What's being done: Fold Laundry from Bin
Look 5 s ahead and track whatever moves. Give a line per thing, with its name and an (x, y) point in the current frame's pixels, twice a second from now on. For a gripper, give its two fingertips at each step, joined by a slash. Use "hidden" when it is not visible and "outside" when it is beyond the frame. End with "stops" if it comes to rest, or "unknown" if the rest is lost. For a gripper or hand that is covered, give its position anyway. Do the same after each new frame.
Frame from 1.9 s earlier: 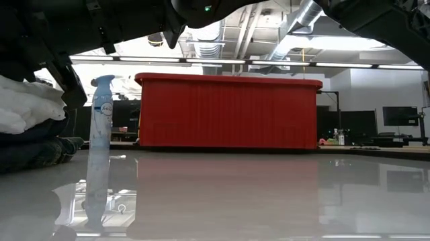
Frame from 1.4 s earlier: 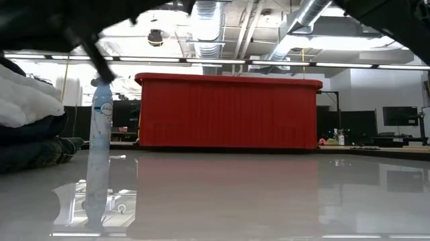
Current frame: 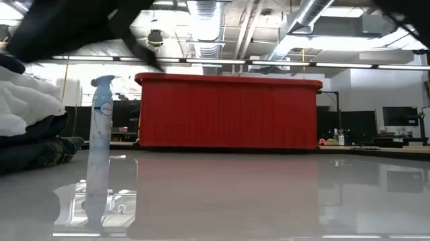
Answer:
stack of folded clothes: (3, 116) (49, 115) (138, 113) (184, 112) (184, 112) (184, 112) (184, 112) (184, 112) (152, 111) (154, 110) (173, 109)
robot's left gripper: outside outside (169, 100)/(169, 100) (221, 62)/(223, 58) (189, 51)/(194, 40) (130, 22)/(134, 5) (104, 64)/(110, 40) (102, 105)/(110, 83) (106, 126)/(116, 105) (114, 160)/(126, 137) (120, 163)/(125, 155)
robot's right gripper: outside outside outside outside outside outside (406, 66)/(421, 70) (326, 112)/(367, 130) (265, 149)/(302, 169) (256, 156)/(292, 174) (259, 170)/(269, 175)

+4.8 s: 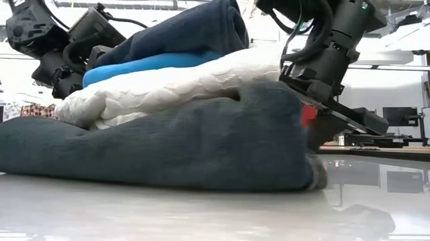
stack of folded clothes: (161, 110) (191, 108) (213, 107) (205, 107) (200, 108) (202, 108) (205, 108) (206, 108) (207, 109) (212, 110) (216, 110)
robot's left gripper: (114, 167)/(124, 149) (131, 150)/(136, 142) (177, 123)/(182, 115) (163, 137)/(171, 126) (138, 153)/(160, 130) (138, 169)/(164, 153) (143, 170)/(169, 153) (145, 169)/(174, 150) (154, 167)/(176, 145) (158, 163)/(174, 142) (160, 171)/(175, 152)
robot's right gripper: (254, 161)/(286, 176) (246, 164)/(249, 165) (276, 146)/(278, 147) (274, 145)/(277, 146) (273, 144)/(275, 145) (273, 145)/(275, 146) (275, 146)/(277, 147) (274, 146)/(276, 147) (273, 145)/(275, 146) (276, 146)/(288, 149) (276, 162)/(300, 166)

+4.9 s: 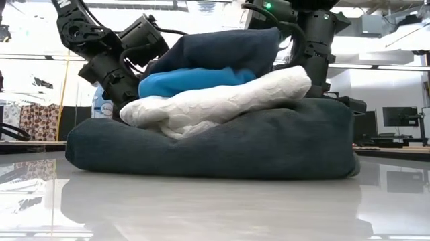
stack of folded clothes: (214, 110) (223, 109) (236, 102) (240, 78) (236, 60) (232, 41) (232, 33) (237, 30) (237, 42) (232, 71) (232, 99)
robot's left gripper: (155, 169)/(170, 151) (179, 159)/(188, 146) (194, 134)/(203, 121) (200, 103)/(208, 90) (198, 65)/(203, 54) (204, 38)/(208, 28) (201, 43)/(204, 35) (218, 34)/(220, 27) (218, 42)/(220, 36) (216, 71)/(218, 66) (217, 109)/(219, 104)
robot's right gripper: (274, 151)/(298, 156) (277, 170)/(285, 172) (278, 148)/(280, 148) (270, 115)/(272, 115) (254, 81)/(256, 82) (250, 61)/(251, 62) (245, 58)/(246, 59) (242, 54)/(243, 55) (240, 51)/(241, 51) (235, 76)/(235, 77) (237, 111)/(238, 111)

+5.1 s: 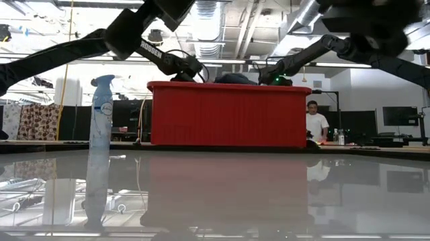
robot's left gripper: (217, 112)/(220, 108) (214, 122)/(218, 118) (206, 132)/(210, 129) (200, 134)/(209, 128) (197, 130)/(205, 122) (202, 115)/(206, 106) (205, 77)/(205, 67) (205, 25)/(200, 14) (205, 10)/outside outside outside
robot's right gripper: (240, 115)/(240, 115) (236, 124)/(237, 124) (249, 128)/(250, 129) (253, 129)/(263, 132) (256, 123)/(266, 127) (255, 104)/(263, 108) (247, 80)/(253, 86) (218, 67)/(221, 73) (220, 118)/(224, 122) (229, 66)/(232, 70) outside

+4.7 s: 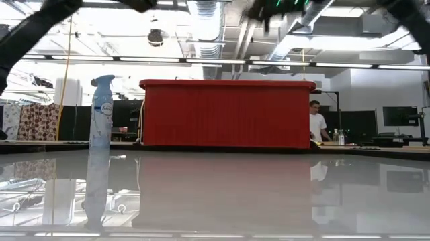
robot's left gripper: outside outside outside outside (138, 17)/outside (112, 29)/(108, 11) (117, 56)/(112, 38) (116, 68)/(113, 52) (115, 66)/(111, 49) stops
robot's right gripper: (237, 26)/(239, 31) outside outside outside outside outside (359, 19)/(347, 31) (350, 42)/(340, 52) (350, 51)/(340, 60) stops

